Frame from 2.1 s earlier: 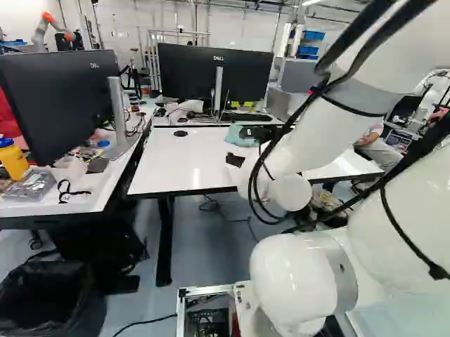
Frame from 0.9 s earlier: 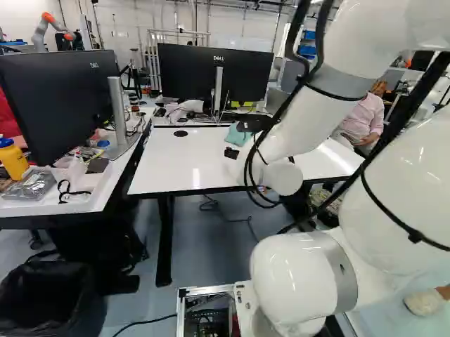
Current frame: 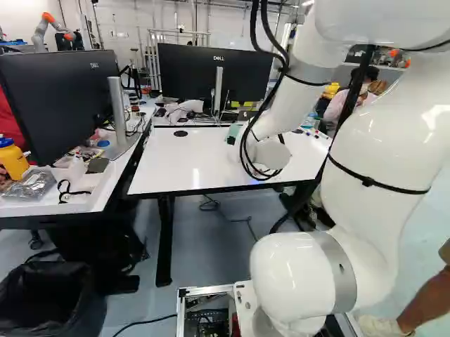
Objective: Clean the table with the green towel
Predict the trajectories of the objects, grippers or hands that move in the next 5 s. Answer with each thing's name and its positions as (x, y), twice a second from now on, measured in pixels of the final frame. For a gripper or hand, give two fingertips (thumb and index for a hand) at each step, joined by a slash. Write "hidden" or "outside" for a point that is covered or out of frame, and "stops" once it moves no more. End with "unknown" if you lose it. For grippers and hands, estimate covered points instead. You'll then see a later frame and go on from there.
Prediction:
green towel: (242, 136) (242, 136) (242, 136) (242, 136) (242, 136) (242, 136) (243, 136) (245, 136) (245, 136) (247, 128) (256, 124)
robot's right gripper: (232, 139)/(259, 140) (235, 129)/(261, 130) (238, 122)/(263, 123) (240, 124)/(263, 125) (238, 129)/(260, 130) (235, 135)/(257, 136) (235, 136)/(257, 138) (241, 138)/(249, 138) (243, 136)/(247, 136) (247, 129)/(251, 130) (255, 125)/(258, 126)

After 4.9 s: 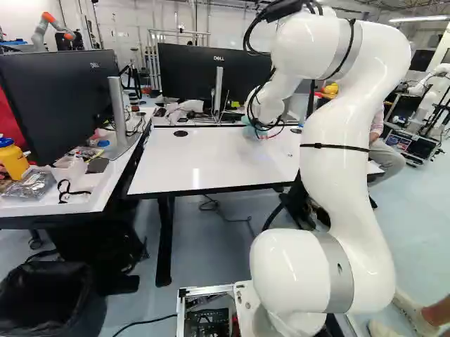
green towel: (255, 124) (262, 124) (265, 126) (266, 128) (266, 131) (266, 131) (266, 131) (268, 131) (273, 131) (277, 131) (278, 133)
yellow water bottle: (13, 159) (13, 159) (6, 127) hidden hidden hidden hidden hidden hidden hidden hidden
robot's right gripper: (253, 126)/(257, 126) (261, 125)/(265, 125) (265, 126)/(269, 126) (265, 128)/(268, 129) (264, 131)/(268, 132) (264, 134)/(268, 134) (264, 134)/(268, 135) (263, 133)/(267, 133) (268, 132)/(272, 132) (276, 132)/(279, 133) (277, 135)/(281, 136)

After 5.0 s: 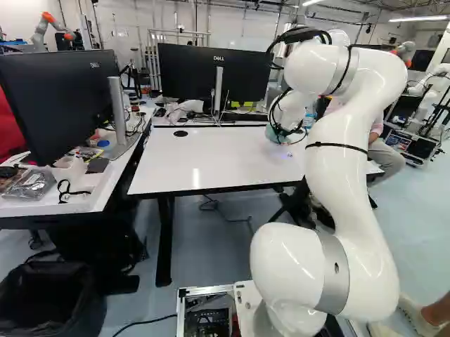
green towel: (278, 133) (272, 134) (265, 133) (265, 130) (271, 128) (276, 131) (274, 134) (269, 133) (265, 133) (263, 132) (262, 135)
human hand: outside (1, 165)/(6, 171) (0, 169)/(3, 175) outside (4, 157)/(13, 162) (1, 161)/(6, 166) (1, 164)/(4, 170) (1, 164)/(6, 170) (2, 163)/(8, 169) (2, 164)/(7, 169) (1, 166)/(6, 173)
robot's right gripper: (277, 135)/(281, 136) (270, 136)/(274, 137) (263, 135)/(267, 135) (263, 132)/(267, 132) (269, 130)/(273, 131) (273, 133)/(277, 134) (272, 136)/(276, 136) (265, 136)/(269, 137) (263, 134)/(267, 134) stops

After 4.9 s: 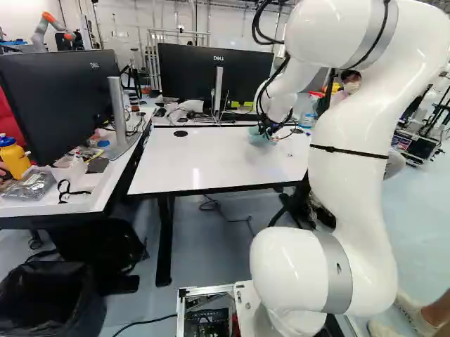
green towel: (262, 134) (261, 138) (260, 141) (261, 141) (266, 138) (273, 135) (280, 131) (283, 137) (285, 145) stops
robot's right gripper: (261, 136)/(266, 136) (259, 139)/(264, 140) (259, 143)/(264, 143) (259, 143)/(264, 143) (262, 137)/(267, 137) (271, 132)/(276, 132) (279, 132)/(283, 133) (281, 138)/(286, 139) (284, 145)/(289, 146) (284, 147)/(289, 148) (283, 150)/(288, 151)

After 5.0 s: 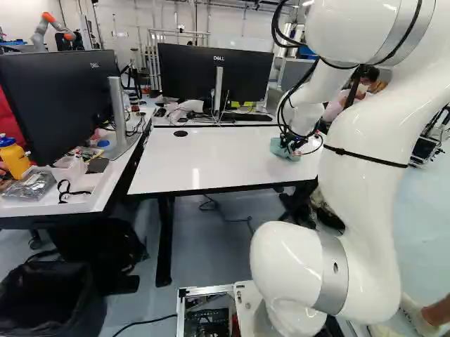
green towel: (285, 148) (285, 148) (282, 145) (289, 145) (295, 149) (289, 148) (284, 147) (281, 146) (286, 147) (290, 148) (288, 152)
robot's right gripper: (283, 150)/(288, 151) (283, 150)/(288, 151) (280, 146)/(285, 147) (288, 146)/(292, 147) (293, 150)/(298, 152) (289, 153)/(294, 154) (280, 151)/(285, 152) (278, 146)/(283, 147) (285, 146)/(290, 147) (289, 150)/(294, 151) (288, 153)/(292, 154)

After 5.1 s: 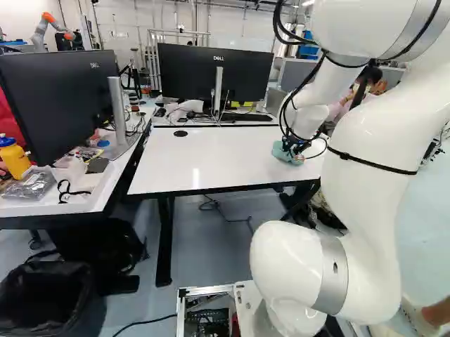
green towel: (288, 152) (281, 149) (279, 148) (278, 147) (277, 146) (274, 152) (273, 154) (274, 154) (281, 147) (288, 146) (289, 147)
robot's right gripper: (286, 153)/(291, 154) (279, 151)/(283, 152) (279, 147)/(284, 148) (281, 144)/(285, 145) (277, 146)/(281, 147) (272, 152)/(277, 153) (272, 155)/(277, 155) (272, 154)/(277, 155) (280, 147)/(285, 148) (287, 145)/(292, 146) (288, 147)/(293, 148)

